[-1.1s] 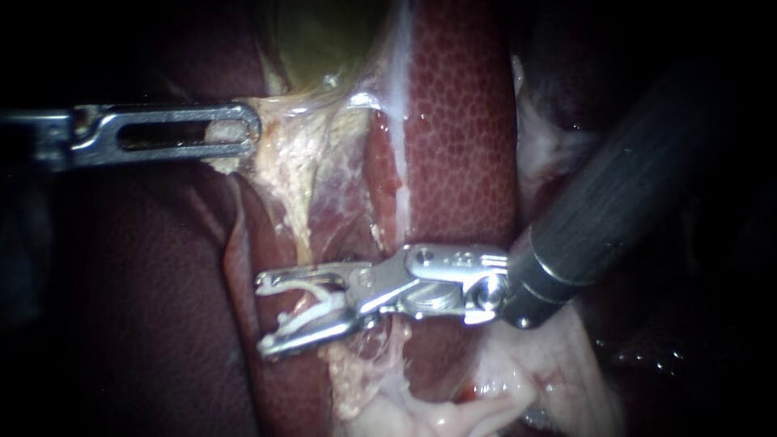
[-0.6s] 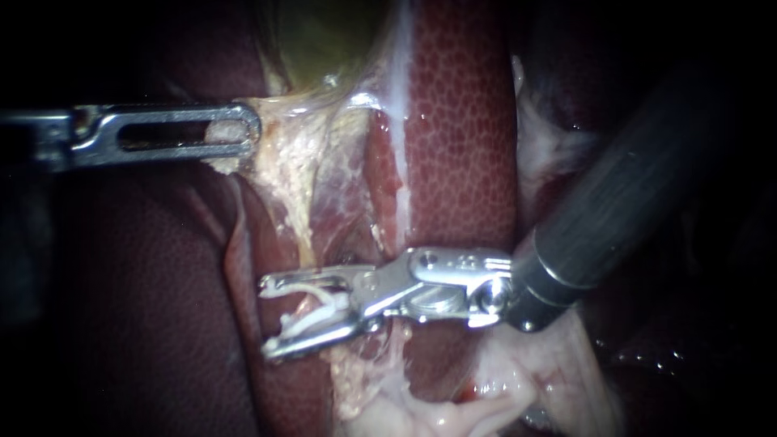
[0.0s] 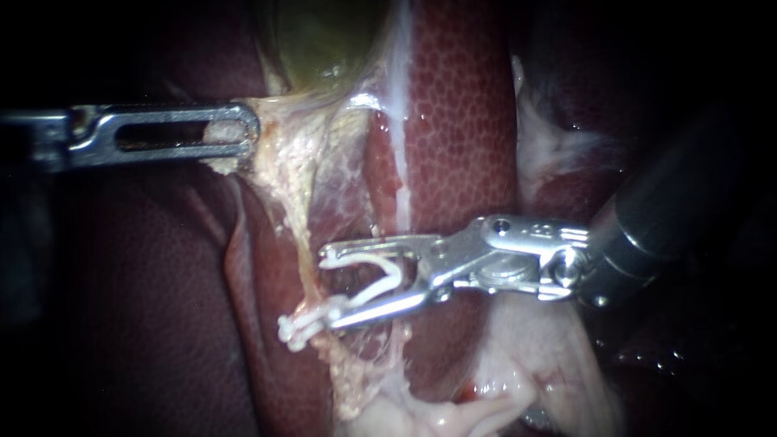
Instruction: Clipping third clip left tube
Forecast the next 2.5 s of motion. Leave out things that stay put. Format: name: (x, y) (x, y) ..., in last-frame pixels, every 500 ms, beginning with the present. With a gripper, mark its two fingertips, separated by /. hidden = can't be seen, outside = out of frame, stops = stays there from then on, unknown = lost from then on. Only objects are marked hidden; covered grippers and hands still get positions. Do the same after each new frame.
white surgical clip: (362, 283) (358, 273) (333, 270) (307, 278) (291, 285) (288, 282)
right gripper: (321, 252)/(328, 325) (319, 242)/(324, 312) (299, 239)/(298, 309) (270, 248)/(270, 318) (248, 261)/(253, 323) (243, 264)/(246, 312)

